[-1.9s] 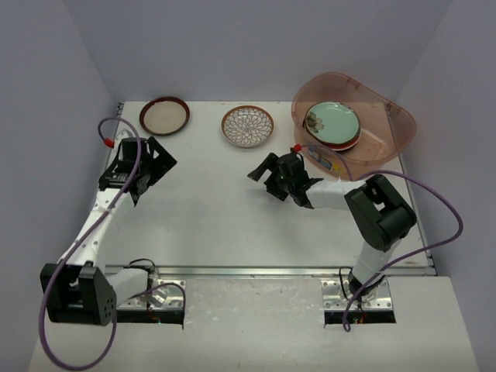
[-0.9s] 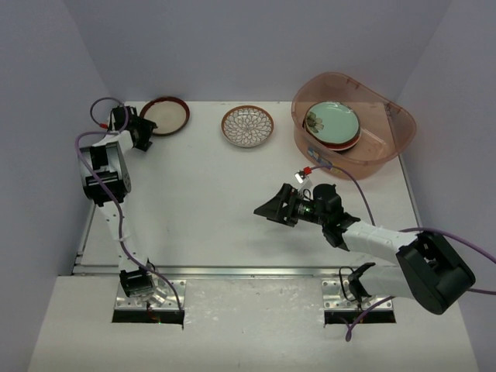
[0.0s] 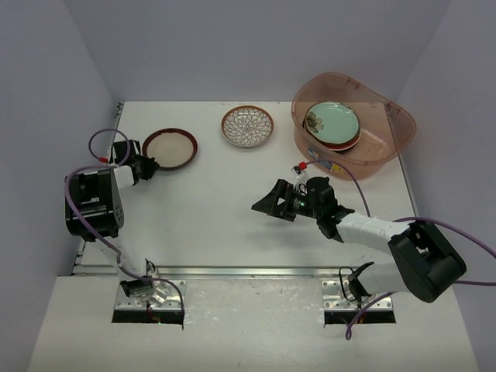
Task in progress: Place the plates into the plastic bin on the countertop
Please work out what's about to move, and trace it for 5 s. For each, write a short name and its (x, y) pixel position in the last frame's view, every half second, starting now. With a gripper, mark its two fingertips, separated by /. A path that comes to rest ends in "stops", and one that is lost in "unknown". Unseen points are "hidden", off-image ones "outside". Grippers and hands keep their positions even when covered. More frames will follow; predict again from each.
cream plate with dark red rim: (170, 149) (201, 186) (217, 191) (233, 194) (288, 151) (309, 136) (330, 120) stops
left gripper: (156, 160)/(159, 166) (183, 200)/(182, 203) (195, 203)/(194, 205) (205, 198)/(204, 202) (191, 150)/(183, 165) (195, 165)/(185, 177) (199, 179)/(187, 190) (203, 184)/(190, 194) (203, 182)/(189, 192) (198, 179)/(185, 189) (198, 178)/(189, 190)
right gripper: (251, 208)/(267, 215) (234, 187)/(251, 188) (239, 195)/(255, 196) (248, 191)/(257, 194) (300, 157)/(309, 162) (318, 135)/(328, 143) (335, 113)/(346, 123) (331, 118)/(345, 127) (329, 111)/(343, 129) (257, 130)/(275, 139) (244, 162)/(263, 177)

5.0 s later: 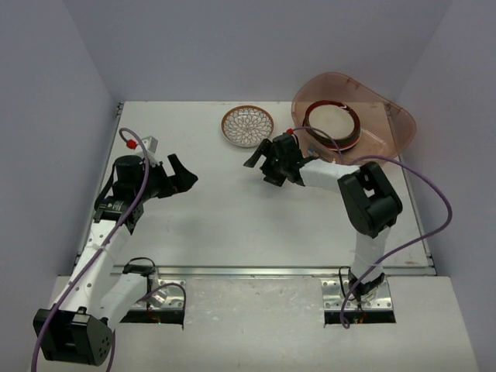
flower-patterned plate with orange rim: (247, 126) (247, 126) (243, 132) (259, 108) (339, 106) (335, 121) (333, 116) stops
left gripper: (198, 177)/(189, 190) (201, 182)/(191, 195) (202, 182)/(191, 195) (199, 181)/(190, 195) (200, 181)/(190, 195) (200, 181)/(190, 195) (198, 180)/(189, 194) (191, 176)/(186, 190) (177, 163)/(178, 177) (176, 174)/(178, 191) (175, 174)/(178, 194)
right gripper: (243, 164)/(263, 180) (241, 130)/(253, 144) (255, 144)/(256, 148) (278, 123)/(282, 127) (350, 125)/(352, 130) (347, 136)/(350, 142) (344, 128)/(349, 135) (336, 118)/(350, 128) (311, 140)/(329, 148) (342, 202)/(363, 204) (341, 219)/(360, 219)

